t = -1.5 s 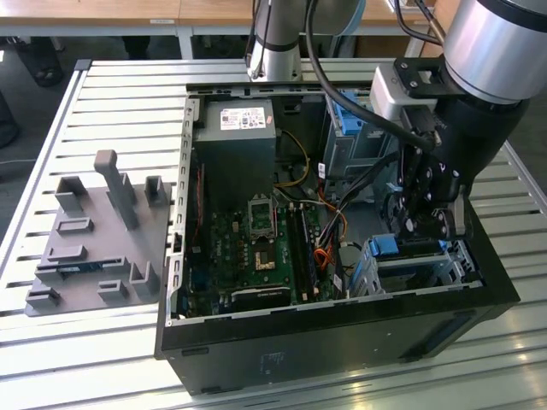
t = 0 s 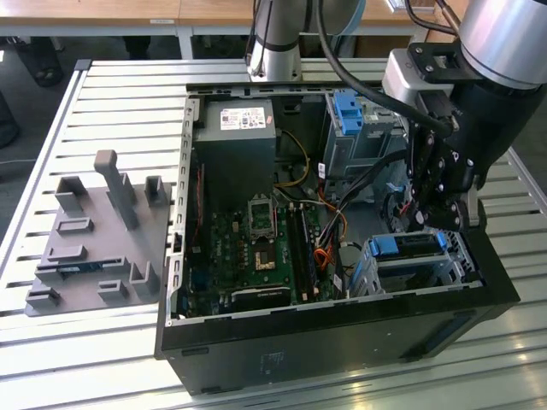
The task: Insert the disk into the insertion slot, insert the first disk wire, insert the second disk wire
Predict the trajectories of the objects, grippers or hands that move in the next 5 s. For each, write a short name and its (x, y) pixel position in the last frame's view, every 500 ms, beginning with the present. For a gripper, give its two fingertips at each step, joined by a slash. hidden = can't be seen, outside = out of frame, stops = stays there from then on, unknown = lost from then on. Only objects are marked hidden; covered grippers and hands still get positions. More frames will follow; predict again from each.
gripper: (418, 219)/(418, 220) (431, 215)/(431, 215) (430, 210)/(430, 211) (429, 204)/(429, 204) (431, 200)/(432, 201) (431, 198)/(434, 203) (430, 195)/(435, 206) (426, 192)/(433, 207) (426, 193)/(432, 207) (427, 198)/(430, 203) (427, 198)/(430, 203)

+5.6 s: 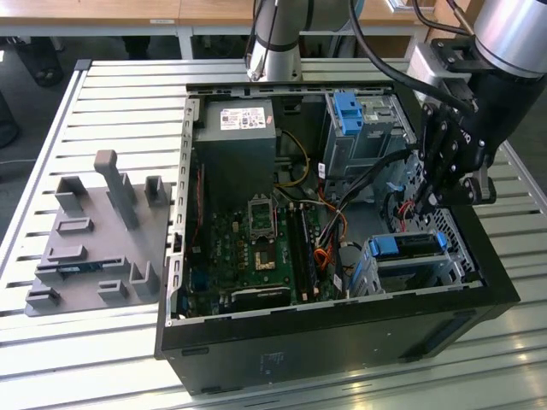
red and orange power wire with black connector: (408, 211) (408, 213) (408, 215) (409, 217) (410, 219) stops
gripper: (427, 198)/(430, 203) (427, 202)/(430, 206) (428, 205)/(431, 210) (429, 208)/(432, 213) (431, 212)/(434, 216) (432, 214)/(435, 218) (432, 216)/(435, 221) (431, 218)/(434, 222) stops

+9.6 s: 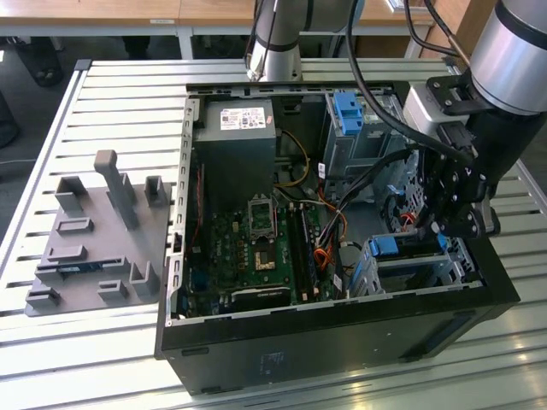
gripper: (431, 217)/(437, 226) (434, 221)/(434, 221) (434, 220)/(435, 221) (435, 220)/(435, 220) (436, 218)/(436, 219) (437, 216)/(437, 216) (439, 212)/(439, 212) (441, 208)/(441, 208) (437, 208)/(438, 209) (431, 210)/(431, 211) (432, 206)/(432, 206)

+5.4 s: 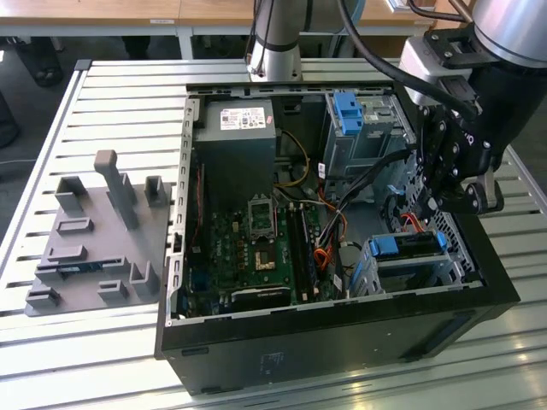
gripper: (427, 206)/(428, 207) (421, 207)/(421, 208) (420, 207)/(420, 207) (416, 206)/(416, 206) (413, 202)/(413, 202) (408, 199)/(408, 199) (405, 199)/(405, 199) (400, 192)/(406, 201) (398, 190)/(403, 199) (394, 187)/(402, 201) (393, 190)/(402, 203)

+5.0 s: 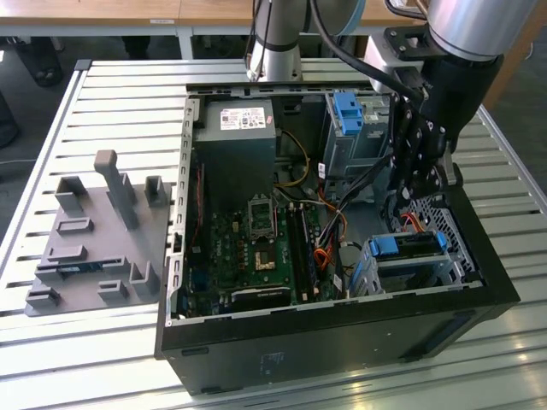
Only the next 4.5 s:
gripper: (393, 190)/(402, 203) (393, 193)/(401, 206) (395, 197)/(400, 205) (396, 200)/(398, 203) (392, 193)/(394, 196) (394, 197)/(396, 200) (400, 208)/(401, 211) (399, 207)/(401, 210) (401, 209)/(402, 213) (403, 214)/(405, 218)

